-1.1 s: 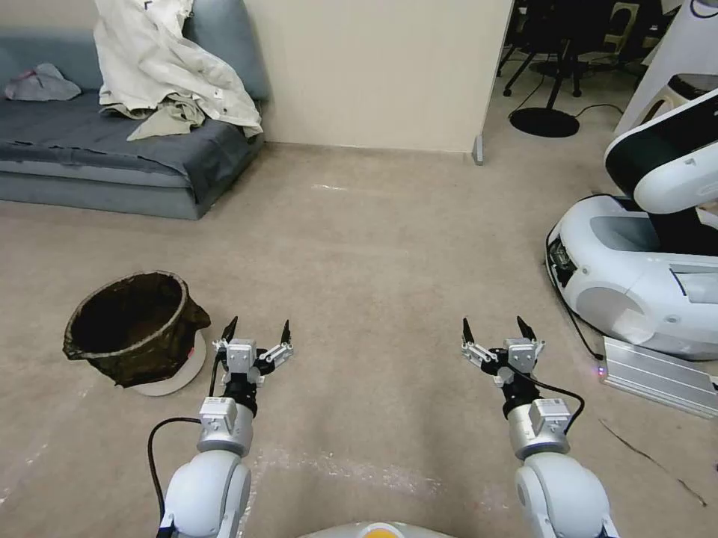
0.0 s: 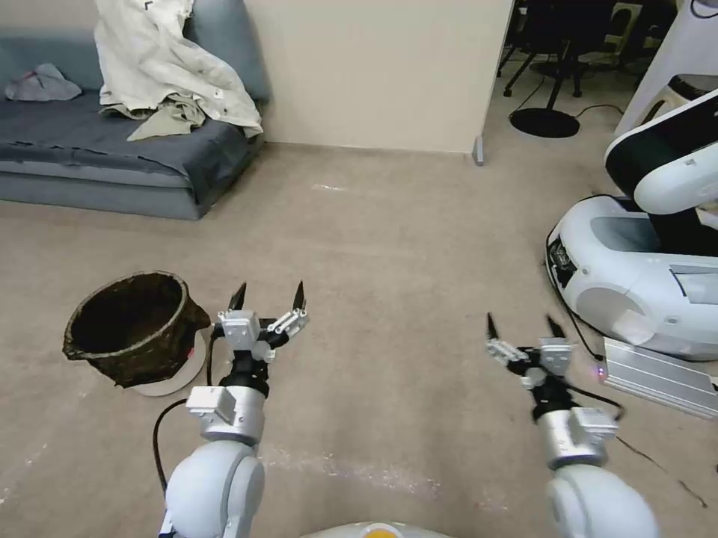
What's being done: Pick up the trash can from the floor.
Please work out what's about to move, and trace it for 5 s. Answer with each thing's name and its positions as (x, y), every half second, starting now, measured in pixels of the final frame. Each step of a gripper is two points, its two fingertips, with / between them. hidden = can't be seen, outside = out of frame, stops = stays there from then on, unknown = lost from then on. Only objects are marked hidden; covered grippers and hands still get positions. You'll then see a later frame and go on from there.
trash can with black liner: (137, 332) (138, 331) (156, 323) (207, 302) (286, 282) (338, 275) (343, 289) (340, 321) (337, 347) (337, 356) (337, 356)
robot's left gripper: (244, 282)/(301, 280) (223, 294)/(281, 290) (222, 299)/(280, 294) (215, 303)/(273, 296) (208, 306)/(268, 298) (203, 308)/(263, 298) (201, 308)/(262, 299) (203, 309)/(262, 299) (207, 308)/(264, 297) (258, 338)/(302, 323) (277, 355)/(314, 341)
robot's right gripper: (554, 312)/(496, 311) (600, 303)/(534, 300) (596, 304)/(532, 300) (592, 302)/(529, 300) (587, 303)/(525, 302) (579, 306)/(519, 307) (572, 306)/(513, 308) (568, 306)/(509, 308) (565, 305)/(506, 308) (558, 302)/(500, 307) (559, 305)/(500, 309)

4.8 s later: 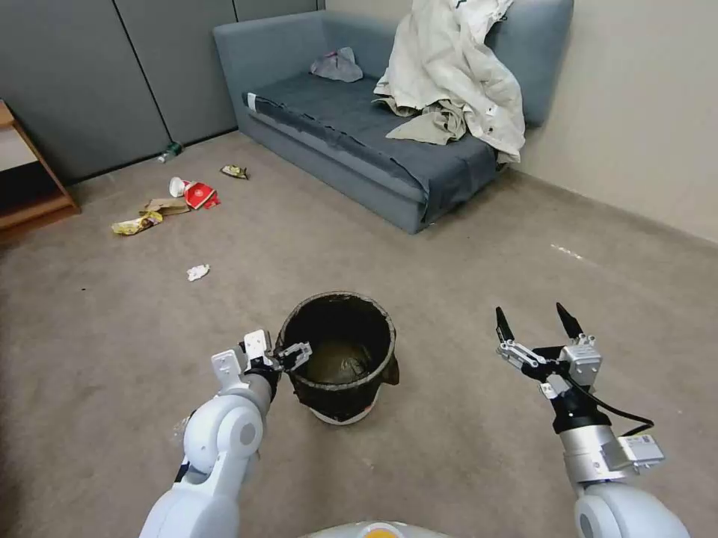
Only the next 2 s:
trash can with black liner: (337, 356) (337, 356) (342, 362) (328, 346) (319, 334)
robot's left gripper: (270, 350)/(310, 336) (287, 358)/(311, 347) (295, 354)/(298, 353) (277, 338)/(277, 337) (263, 337)/(263, 337)

